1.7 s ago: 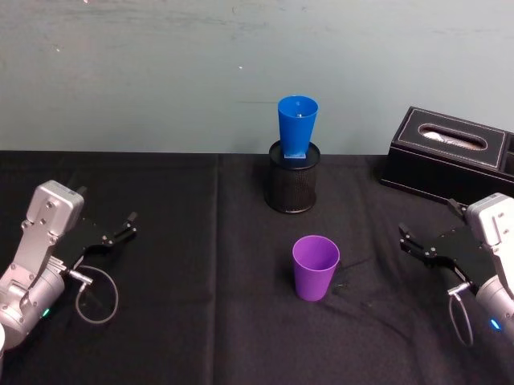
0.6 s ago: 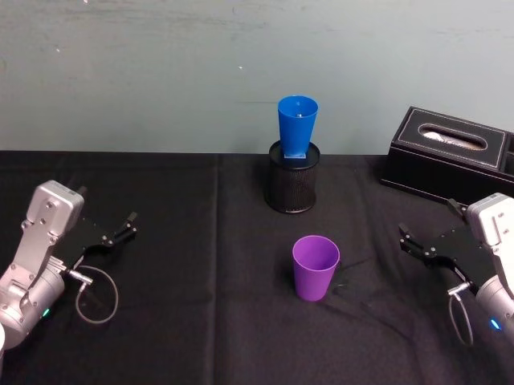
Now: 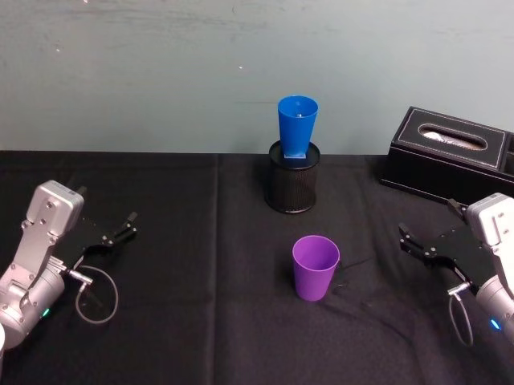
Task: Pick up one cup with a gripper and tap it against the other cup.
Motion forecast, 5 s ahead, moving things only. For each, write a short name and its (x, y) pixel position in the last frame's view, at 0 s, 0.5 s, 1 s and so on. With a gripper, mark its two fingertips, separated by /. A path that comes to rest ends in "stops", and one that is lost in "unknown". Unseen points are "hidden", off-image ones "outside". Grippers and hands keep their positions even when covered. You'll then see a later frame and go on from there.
robot's right gripper: (403, 229)/(449, 205) (403, 229)/(449, 205) (403, 229)/(449, 205) (403, 229)/(448, 205) (396, 216)/(442, 191) (386, 262)/(419, 225) (362, 301)/(381, 259) (336, 301)/(352, 259) (318, 295)/(335, 253) (312, 283)/(331, 244) (303, 275)/(322, 237)

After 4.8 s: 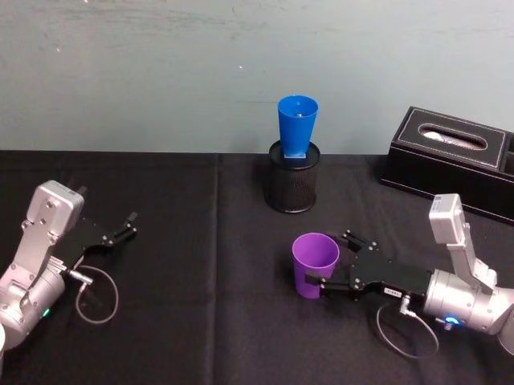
purple plastic cup: (314, 265) (314, 265) (314, 265) (317, 241) (321, 212) (324, 183) (320, 176) stops
robot's right gripper: (306, 277)/(326, 239) (302, 275)/(321, 237) (302, 272)/(318, 240) (303, 269)/(318, 241) (307, 227)/(324, 201) (311, 183)/(331, 159) (306, 176)/(326, 150) stops

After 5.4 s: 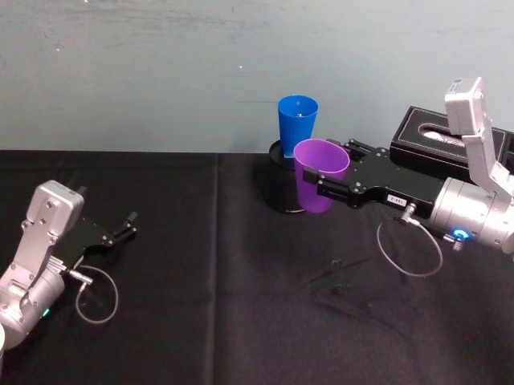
purple plastic cup: (320, 175) (320, 175) (320, 175) (319, 175) (316, 173) (312, 165) (309, 151) (308, 140) (303, 130) (301, 120) (301, 117)
robot's right gripper: (306, 174)/(325, 149) (306, 174)/(326, 149) (306, 174)/(326, 149) (306, 174)/(326, 149) (302, 176)/(322, 150) (298, 167)/(319, 143) (295, 149)/(318, 126) (294, 137)/(318, 117) (288, 125)/(312, 108) (286, 115)/(310, 98) (287, 110)/(311, 95)

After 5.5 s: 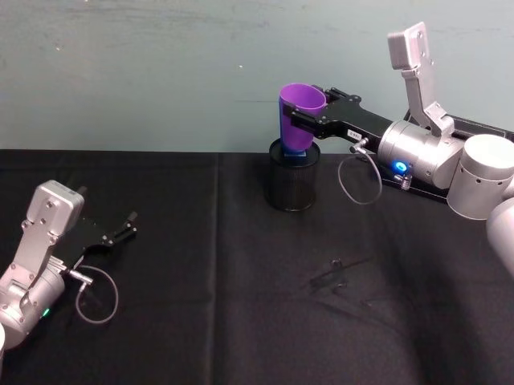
purple plastic cup: (300, 115) (300, 115) (300, 115) (300, 116) (299, 116) (299, 117) (298, 124) (302, 157) (312, 193) (318, 226) (319, 238)
robot's right gripper: (286, 109)/(310, 94) (285, 110)/(310, 94) (286, 110)/(310, 95) (286, 110)/(310, 95) (286, 110)/(310, 95) (286, 110)/(310, 95) (281, 116)/(304, 100) (288, 154)/(311, 133) (298, 198)/(317, 169) (307, 233)/(323, 203) (308, 248)/(324, 218)

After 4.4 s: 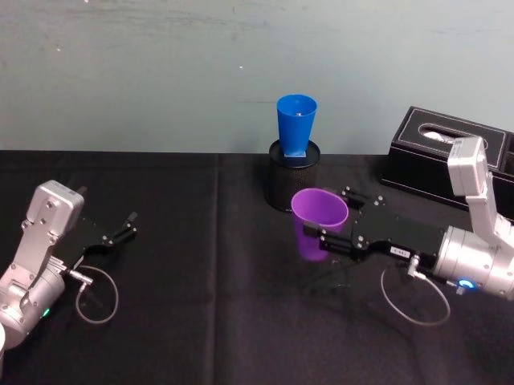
purple plastic cup: (318, 223) (319, 236) (320, 249) (320, 254) (319, 258) (319, 262) stops
robot's right gripper: (305, 228)/(322, 198) (309, 246)/(325, 216) (308, 255)/(326, 226) (308, 260)/(325, 233) (307, 263)/(324, 237) (306, 264)/(323, 238) (304, 270)/(328, 234) (304, 261)/(328, 225) (333, 198)/(370, 176) (360, 194)/(406, 183) (363, 203)/(409, 193)

